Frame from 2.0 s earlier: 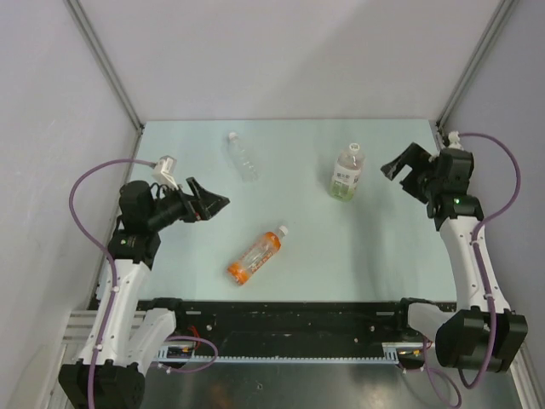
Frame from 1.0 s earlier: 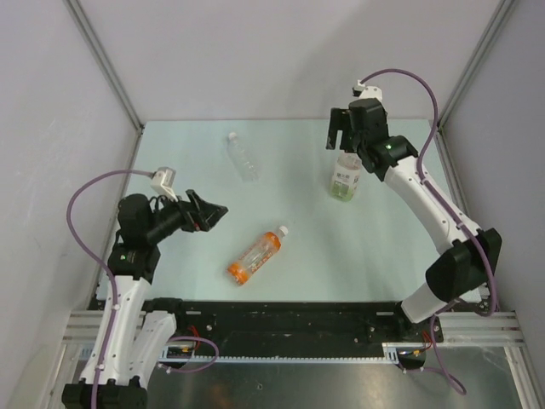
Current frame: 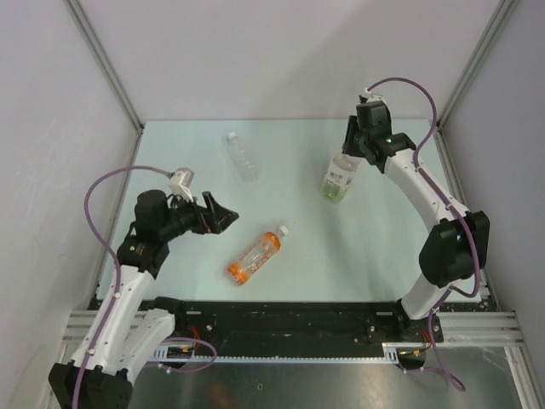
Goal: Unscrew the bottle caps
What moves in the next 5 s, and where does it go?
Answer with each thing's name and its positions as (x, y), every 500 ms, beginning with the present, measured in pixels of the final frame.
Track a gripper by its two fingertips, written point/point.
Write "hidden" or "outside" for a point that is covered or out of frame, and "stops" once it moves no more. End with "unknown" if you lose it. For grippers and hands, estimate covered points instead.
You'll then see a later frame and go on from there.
green tea bottle with white label: (340, 176) (326, 175) (312, 201) (305, 208) (303, 210) (301, 211) (298, 214) (295, 211) (292, 208) stops
robot's left gripper: (216, 213)/(237, 214) (244, 195)/(271, 206) (284, 198)/(310, 220) (288, 201)/(311, 224) (278, 202)/(300, 225) (280, 208)/(294, 222) (279, 215)/(295, 232) (267, 218)/(285, 233) stops
robot's right gripper: (346, 147)/(354, 148) (345, 144)/(353, 146) (336, 169)/(342, 173) (330, 173)/(336, 178) (326, 176)/(331, 180) (325, 177)/(330, 181) (321, 170)/(338, 181) (314, 174)/(337, 183) (310, 174)/(326, 180) (309, 172)/(320, 177) (310, 172)/(318, 176)

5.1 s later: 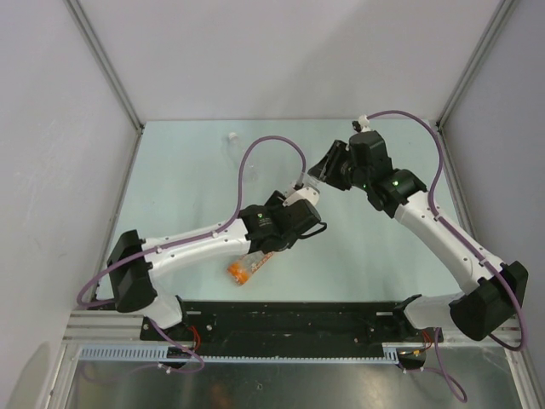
green tea bottle with white label: (291, 205) (294, 205) (305, 215) (315, 222) (323, 231) (324, 236) (313, 219) (300, 207) (295, 202) stops
robot's left gripper: (267, 217)/(286, 230) (271, 217)/(290, 231) (286, 222)/(304, 237) (301, 228)/(318, 245) (312, 241)/(323, 259) (312, 245)/(321, 266) (291, 225)/(308, 243) (276, 211)/(296, 226) stops
robot's right gripper: (310, 172)/(318, 176) (312, 171)/(320, 174) (326, 170)/(333, 172) (333, 167)/(335, 166) (333, 176)/(333, 171) (340, 160)/(343, 150) (334, 136)/(351, 141) (313, 157)/(340, 165) (310, 163)/(327, 167) (311, 164)/(319, 167) (310, 165)/(319, 167)

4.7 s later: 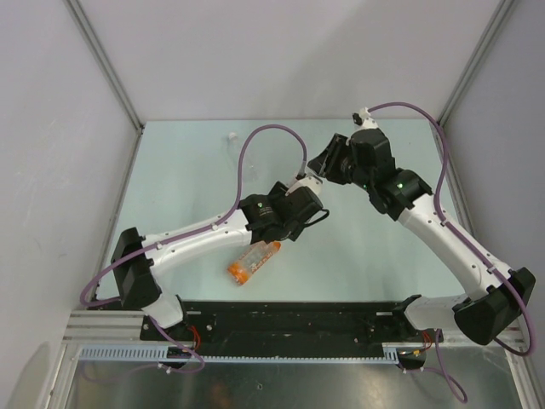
green tea bottle with white label: (295, 201) (297, 208) (308, 216) (314, 223) (315, 225) (317, 228) (306, 223) (293, 214) (287, 210) stops
robot's left gripper: (271, 210)/(292, 224) (276, 216)/(296, 230) (289, 220)/(309, 236) (298, 229)/(313, 247) (301, 232)/(314, 251) (301, 234)/(313, 253) (291, 229)/(307, 247) (272, 218)/(293, 231) (270, 215)/(291, 229) (267, 215)/(287, 228) (270, 219)/(290, 233)
robot's right gripper: (311, 164)/(319, 167) (313, 168)/(321, 169) (324, 168)/(329, 167) (332, 176)/(332, 173) (335, 179)/(334, 174) (346, 163)/(347, 157) (344, 143)/(356, 147) (318, 154)/(342, 164) (307, 171)/(322, 177) (311, 173)/(312, 174) (315, 174)/(315, 174)

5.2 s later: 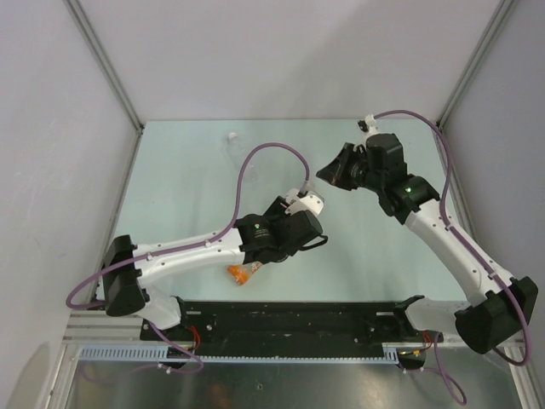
green tea bottle with white label: (286, 216) (285, 223) (288, 223) (287, 223) (288, 226) (290, 230) (291, 232) (288, 229) (284, 216) stops
robot's left gripper: (271, 220)/(291, 235) (266, 223)/(287, 237) (272, 222)/(293, 238) (270, 222)/(290, 237) (273, 221)/(298, 242) (276, 229)/(299, 249) (280, 232)/(299, 248) (270, 228)/(290, 243) (267, 218)/(288, 231) stops
robot's right gripper: (319, 173)/(319, 173) (321, 173)/(324, 174) (306, 177)/(322, 181) (304, 179)/(310, 182) (305, 180)/(311, 182) (307, 185)/(313, 187) (309, 187)/(316, 188) (310, 172)/(331, 179) (303, 174)/(325, 184) (300, 176)/(312, 181) (300, 176)/(307, 180)

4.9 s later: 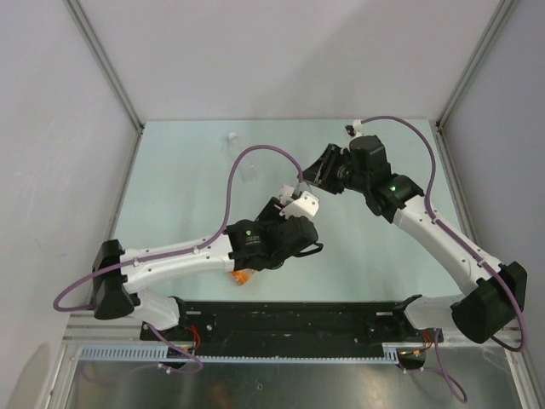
green tea bottle with white label: (283, 215) (287, 217) (300, 224) (308, 225) (302, 233) (288, 230) (285, 219) (285, 218) (288, 221) (296, 224) (303, 226)
robot's left gripper: (268, 218)/(288, 232) (276, 219)/(297, 233) (291, 225)/(310, 242) (302, 227)/(320, 245) (290, 237)/(307, 256) (271, 227)/(291, 243) (269, 220)/(290, 235) (270, 220)/(291, 235) (273, 222)/(294, 237) (282, 225)/(303, 240) (294, 227)/(313, 244)
robot's right gripper: (300, 176)/(307, 180) (306, 175)/(313, 177) (317, 172)/(320, 173) (321, 169)/(322, 166) (333, 155)/(338, 155) (313, 154)/(331, 166) (302, 173)/(317, 182) (306, 177)/(309, 179) (307, 176)/(312, 178) (312, 174)/(316, 175) (316, 169)/(317, 167)

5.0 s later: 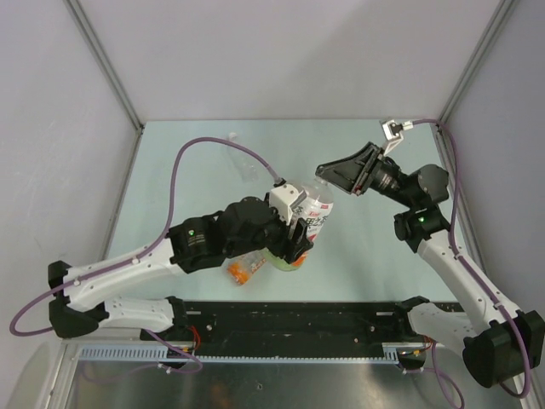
green tea bottle with white label: (303, 226) (307, 233) (304, 238) (299, 233) (293, 224) (290, 218) (290, 218) (294, 223) (305, 233) (305, 238) (295, 235)
robot's left gripper: (294, 228)/(313, 245) (306, 237)/(320, 258) (298, 243)/(312, 264) (282, 232)/(301, 249) (274, 216)/(295, 232) (271, 216)/(292, 231) (271, 216)/(292, 233) (282, 222)/(303, 240) (300, 235)/(315, 256) (299, 240)/(314, 261) (282, 234)/(301, 252)
robot's right gripper: (316, 169)/(317, 167) (321, 179)/(320, 174) (327, 171)/(326, 158) (322, 153)/(334, 155) (305, 164)/(328, 172) (302, 170)/(312, 173) (303, 171)/(310, 173) (308, 170)/(312, 169) (319, 181)/(319, 177) (331, 173)/(329, 162) (333, 154)/(339, 154)

